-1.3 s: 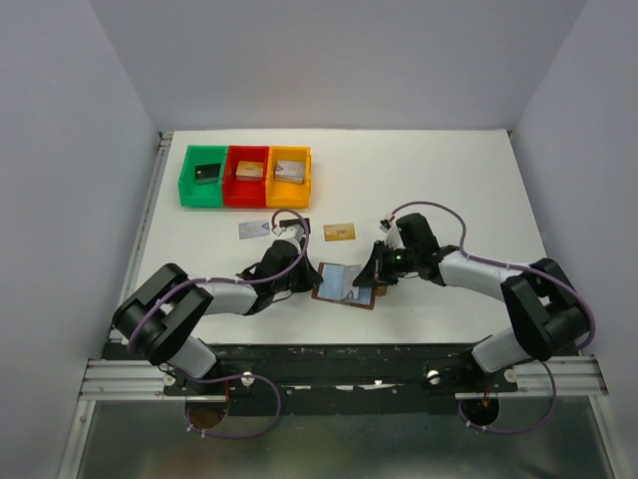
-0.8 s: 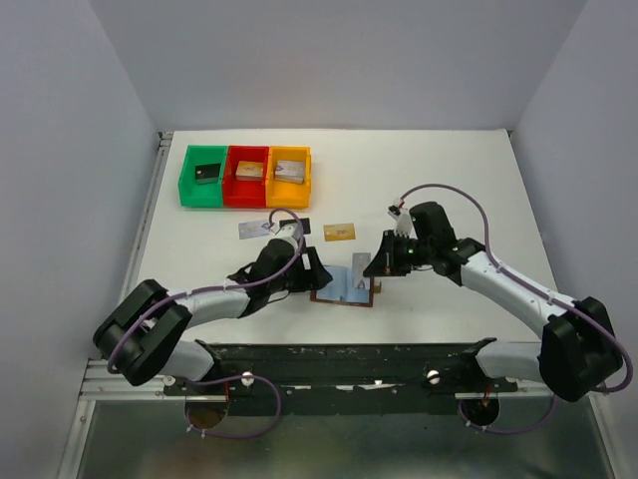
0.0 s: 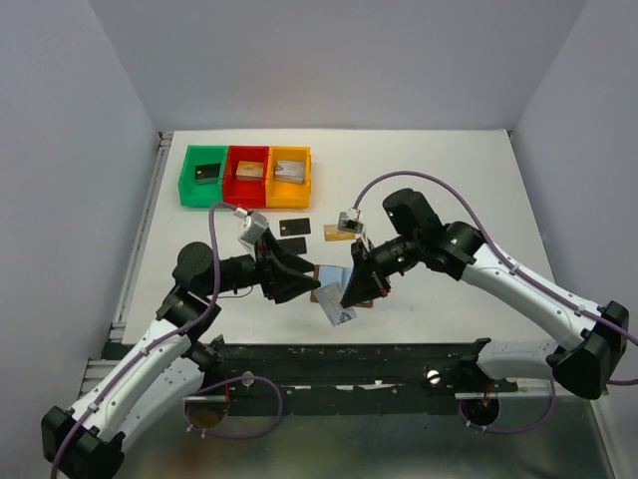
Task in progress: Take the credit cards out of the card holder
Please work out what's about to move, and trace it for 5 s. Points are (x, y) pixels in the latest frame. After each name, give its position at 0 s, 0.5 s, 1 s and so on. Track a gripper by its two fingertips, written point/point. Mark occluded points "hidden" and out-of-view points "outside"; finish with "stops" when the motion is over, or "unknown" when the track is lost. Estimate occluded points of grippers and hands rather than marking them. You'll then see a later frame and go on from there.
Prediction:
silver credit card: (335, 303) (333, 304) (333, 304) (319, 282) (283, 262) (253, 256) (248, 252) (250, 245) stops
robot's left gripper: (316, 265)/(320, 280) (321, 283)/(321, 290) (324, 295)/(324, 295) (321, 293)/(321, 293) (265, 249)/(265, 249) (243, 252)/(243, 252) (239, 243)/(239, 243) (242, 242)/(242, 242) (241, 244)/(243, 241) (236, 250)/(243, 241) (208, 251)/(223, 236)
robot's right gripper: (342, 304)/(342, 304) (339, 305)/(339, 305) (338, 303)/(338, 303) (337, 295)/(343, 282) (372, 254)/(387, 246) (362, 264)/(375, 257) (360, 264)/(373, 258) (360, 265)/(373, 258) (361, 263)/(376, 256) (361, 264)/(376, 257) (367, 263)/(382, 256)

